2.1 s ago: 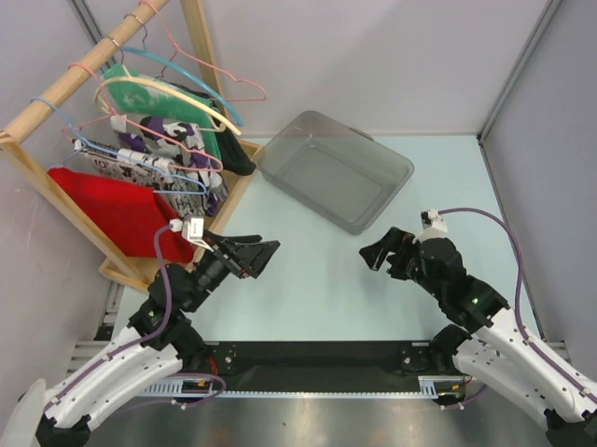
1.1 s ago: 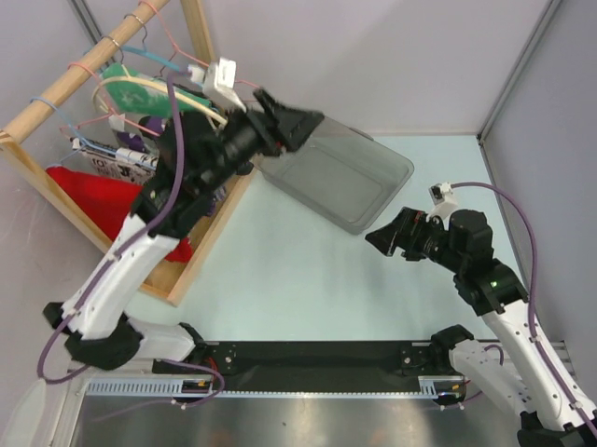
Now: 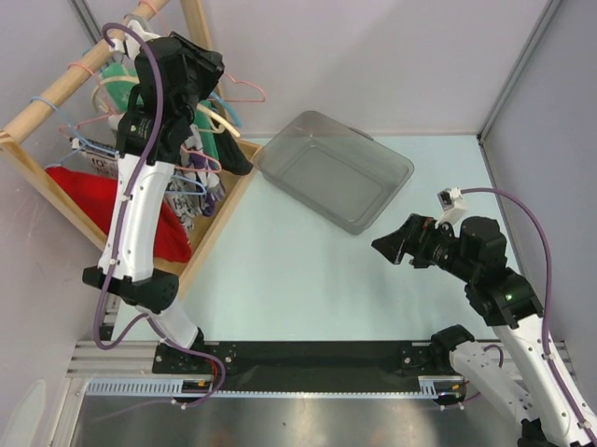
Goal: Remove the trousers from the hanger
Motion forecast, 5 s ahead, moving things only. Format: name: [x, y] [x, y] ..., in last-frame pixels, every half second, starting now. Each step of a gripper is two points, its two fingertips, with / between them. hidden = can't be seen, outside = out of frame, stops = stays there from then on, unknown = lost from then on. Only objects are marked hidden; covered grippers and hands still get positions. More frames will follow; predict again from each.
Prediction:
black trousers: [218, 133] [217, 133] [216, 133] [221, 131] [222, 126] [221, 118] [218, 123] [217, 125] [219, 122] [222, 120] [228, 119]
pink wire hanger: [193, 73] [191, 74] [192, 73] [194, 68] [197, 62] [207, 52] [201, 56] [199, 59] [204, 56] [209, 53] [213, 51]
robot's left gripper: [209, 68]/[217, 55] [205, 73]/[213, 59] [210, 68]/[213, 62] [216, 57]/[216, 57] [223, 36]/[223, 36] [199, 5]/[200, 5] [200, 45]/[212, 21] [220, 58]/[228, 34] [227, 39]/[228, 34] [229, 35]/[229, 35] outside
robot's right gripper: [374, 242]/[397, 243] [377, 240]/[402, 242] [379, 237]/[403, 240] [379, 236]/[403, 239] [378, 233]/[403, 237] [378, 228]/[402, 232] [379, 229]/[404, 233] [379, 230]/[403, 233] [377, 228]/[401, 232] [375, 227]/[399, 231] [373, 227]/[396, 231]

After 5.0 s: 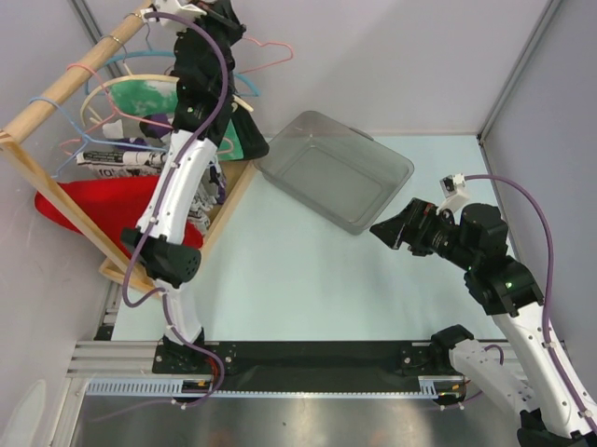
black trousers: [229, 119] [225, 116] [225, 116] [220, 119] [224, 113] [214, 101] [221, 97] [253, 128] [286, 159] [301, 179] [329, 195]
pink wire hanger: [213, 51] [211, 51] [211, 51] [208, 53] [215, 46] [220, 44] [233, 45] [264, 74] [297, 127] [305, 171] [303, 204]
robot's left gripper: outside [211, 30]/[220, 11] [219, 47]/[222, 21] [225, 38]/[227, 17] [229, 20]/[229, 19] [233, 17]/[233, 16] [246, 16]/[246, 15] [283, 61]/[284, 60] [312, 121]/[312, 121] [316, 173]/[317, 173] [305, 217]/[304, 218]
robot's right gripper: [373, 227]/[396, 231] [374, 227]/[396, 232] [375, 228]/[397, 232] [371, 224]/[393, 229] [371, 224]/[393, 228] [370, 224]/[392, 229] [370, 224]/[392, 228] [370, 223]/[395, 224] [366, 207]/[393, 207] [336, 169]/[353, 177] [315, 142]/[322, 160]

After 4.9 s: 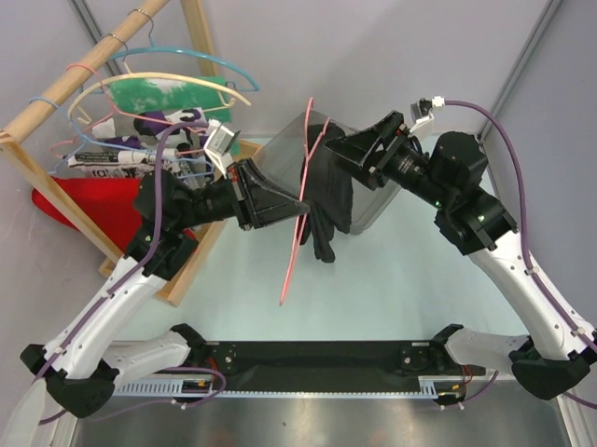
black trousers: [327, 188] [329, 214] [322, 249] [314, 280] [316, 271] [317, 281] [308, 263] [301, 241] [290, 228] [295, 231] [289, 230]
pink wire hanger: [304, 196] [304, 213] [309, 211] [313, 210] [319, 205] [320, 206] [308, 185] [292, 161] [279, 149] [275, 151] [268, 155]
robot's left gripper: [308, 205]/[308, 206] [301, 232]/[300, 233] [302, 216]/[301, 234] [306, 207]/[307, 225] [322, 208]/[325, 220] [334, 212]/[334, 212] [317, 176]/[317, 176] [297, 143]/[297, 143] [284, 128]/[284, 128] [280, 129]/[280, 129] [272, 134]/[272, 134]
robot's right gripper: [327, 143]/[337, 160] [291, 155]/[293, 165] [295, 168]/[295, 168] [300, 169]/[300, 169] [307, 165]/[307, 165] [316, 161]/[316, 164] [342, 189]/[352, 206] [323, 266]/[341, 242] [301, 288]/[323, 254] [291, 281]/[318, 248] [295, 276]/[320, 247]

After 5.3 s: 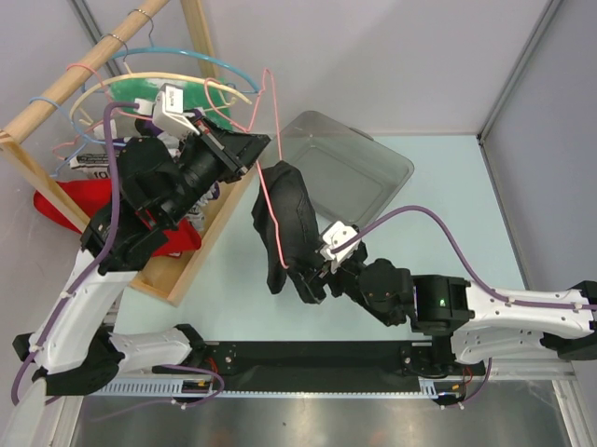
black trousers: [286, 229] [283, 234] [279, 234] [276, 235] [277, 236] [284, 237] [291, 229] [324, 201] [391, 155] [383, 167] [352, 176]
pink wire hanger: [264, 156] [264, 159] [260, 160] [254, 163] [254, 169] [262, 179] [262, 189] [253, 201] [240, 211] [225, 212] [209, 210]
robot's left gripper: [266, 137]/[266, 137] [266, 137]/[266, 137] [261, 138]/[261, 138] [257, 140]/[257, 140] [255, 148]/[255, 148] [257, 163]/[257, 163] [257, 176]/[257, 176] [251, 190]/[251, 190] [235, 197]/[235, 197] [218, 201]/[218, 201] [197, 199]/[197, 199]
robot's right gripper: [299, 267]/[326, 240] [283, 283]/[309, 249] [285, 267]/[312, 238] [287, 250]/[294, 243] [289, 242]/[290, 240] [295, 231]/[297, 230] [298, 224]/[300, 223] [336, 193]/[338, 191] [404, 134]/[406, 134] [395, 141]/[397, 141] [334, 151]/[335, 151]

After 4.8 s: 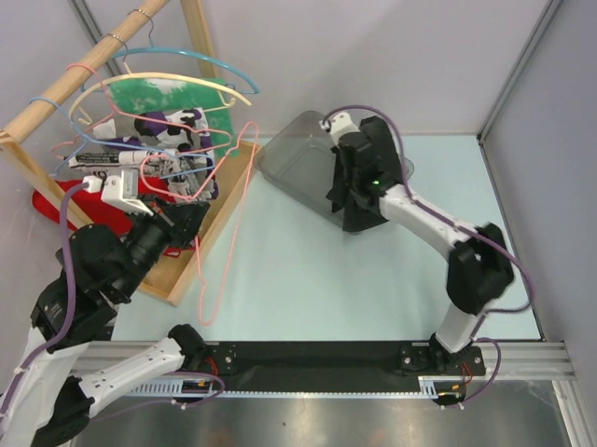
black trousers: [365, 177] [336, 175] stops
pink wire hanger: [214, 210] [203, 210] [225, 215] [246, 217] [261, 211] [264, 208] [260, 202] [249, 210] [245, 208] [301, 192] [337, 125]
robot's left gripper: [208, 201]/[208, 201] [196, 200]/[196, 200] [218, 202]/[218, 202] [242, 198]/[242, 198] [258, 193]/[258, 193] [261, 192]/[261, 192] [258, 191]/[258, 191] [254, 198]/[271, 193] [228, 198]/[252, 196] [226, 209]/[249, 216] [226, 234]/[250, 242]
robot's right gripper: [362, 147]/[363, 147] [318, 158]/[324, 155] [314, 169]/[341, 156] [306, 231]/[339, 214] [275, 295]/[302, 265] [239, 314]/[262, 283] [249, 290]/[254, 285] [259, 287]/[263, 284] [304, 272]/[304, 272] [340, 258]/[340, 258] [382, 172]/[382, 172]

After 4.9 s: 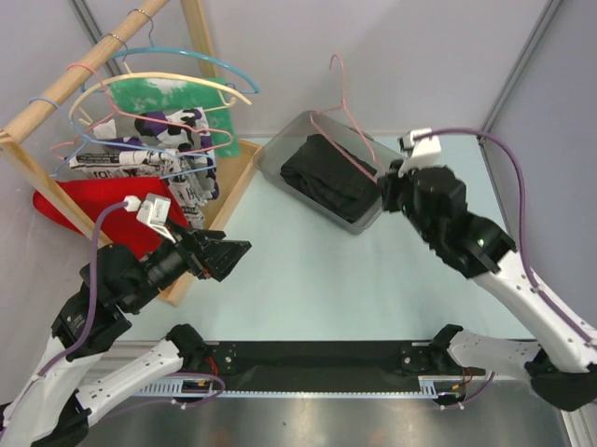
pink wire hanger: [345, 133] [293, 79] [233, 60] [208, 59] [204, 60] [194, 39] [186, 56] [185, 63] stops
robot's left gripper: [226, 232]/[250, 241] [227, 237]/[251, 245] [229, 237]/[252, 246] [232, 240]/[256, 249] [237, 243]/[260, 253] [237, 244]/[259, 254] [240, 247]/[262, 258] [255, 262]/[273, 276] [275, 278]/[286, 290] [284, 296]/[286, 308] [284, 303]/[272, 315]
robot's right gripper: [381, 179]/[381, 179] [345, 111]/[345, 111] [292, 89]/[292, 89] [267, 94]/[267, 94] [269, 96]/[269, 96] [253, 70]/[253, 70] [247, 95]/[247, 95] [255, 116]/[284, 100] [342, 160]/[376, 159] [334, 278]/[354, 273] [340, 287]/[354, 289]

